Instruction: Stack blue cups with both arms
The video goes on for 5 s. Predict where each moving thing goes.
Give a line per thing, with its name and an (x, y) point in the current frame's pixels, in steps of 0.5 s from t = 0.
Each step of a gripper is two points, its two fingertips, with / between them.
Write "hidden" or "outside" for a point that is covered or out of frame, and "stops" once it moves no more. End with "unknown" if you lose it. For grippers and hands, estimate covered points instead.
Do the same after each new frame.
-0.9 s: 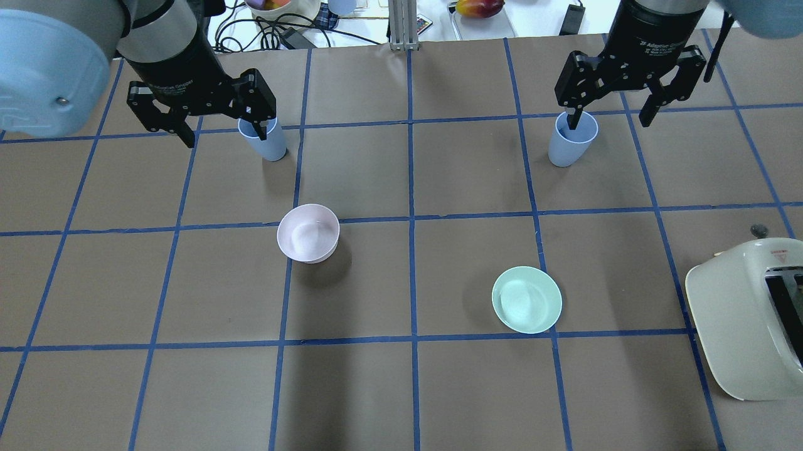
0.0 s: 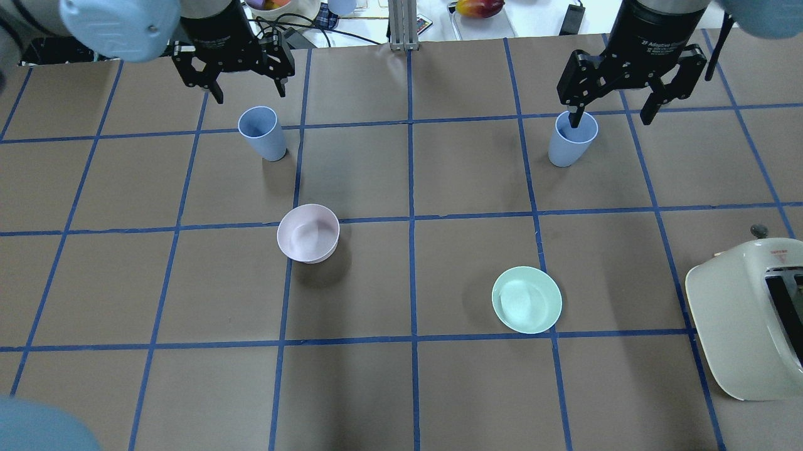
blue cup: (263, 134) (263, 134) (263, 134) (261, 134) (260, 128) (322, 111) (411, 175) (418, 241) stops
blue cup: (572, 138) (572, 138) (572, 138) (572, 138) (572, 138) (576, 139) (581, 132) (580, 115) (565, 112) (540, 124) (469, 148)
robot's left gripper: (225, 98)/(281, 93) (241, 97)/(286, 102) (242, 115)/(282, 120) (248, 119)/(279, 122) (267, 120)/(269, 120) (334, 94)/(336, 94) (434, 172)/(436, 172) (436, 228)/(438, 228) (421, 232)/(455, 223) (365, 227)/(424, 211) (266, 215)/(333, 205)
robot's right gripper: (575, 124)/(640, 122) (592, 103)/(649, 105) (580, 104)/(630, 104) (580, 120)/(626, 121) (579, 130)/(620, 132) (594, 138)/(601, 138) (600, 131)/(603, 131) (601, 115)/(604, 115) (587, 112)/(590, 112) (561, 123)/(564, 124) (493, 147)/(496, 148)

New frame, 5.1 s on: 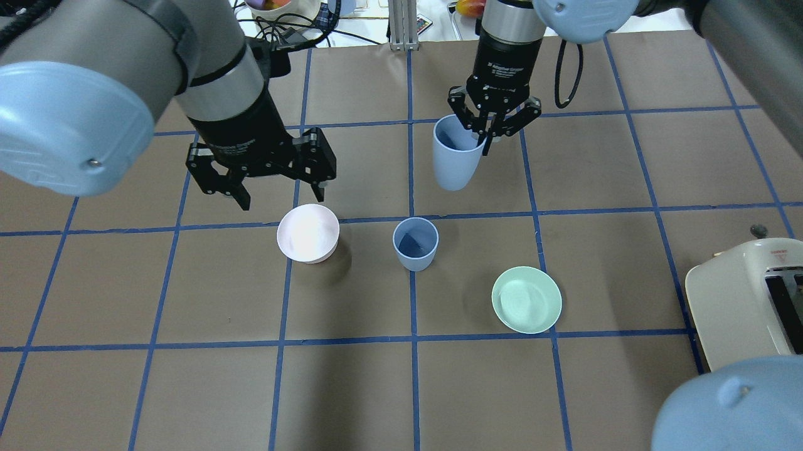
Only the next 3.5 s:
blue cup: (458, 152) (413, 187) (410, 207) (412, 222) (414, 225) (418, 230) stops
robot's left gripper: (254, 206)/(320, 197) (219, 172)/(284, 166) (219, 169)/(283, 162) (219, 169)/(283, 163) (219, 168)/(283, 162) (219, 168)/(283, 162) (219, 168)/(283, 162) (218, 171)/(282, 168)
robot's right gripper: (481, 152)/(485, 153) (434, 190)/(438, 191) (432, 207)/(435, 207) (433, 222)/(436, 223) (435, 220)/(441, 221) (429, 187)/(475, 192) (499, 137)/(558, 141) (560, 133)/(626, 137)

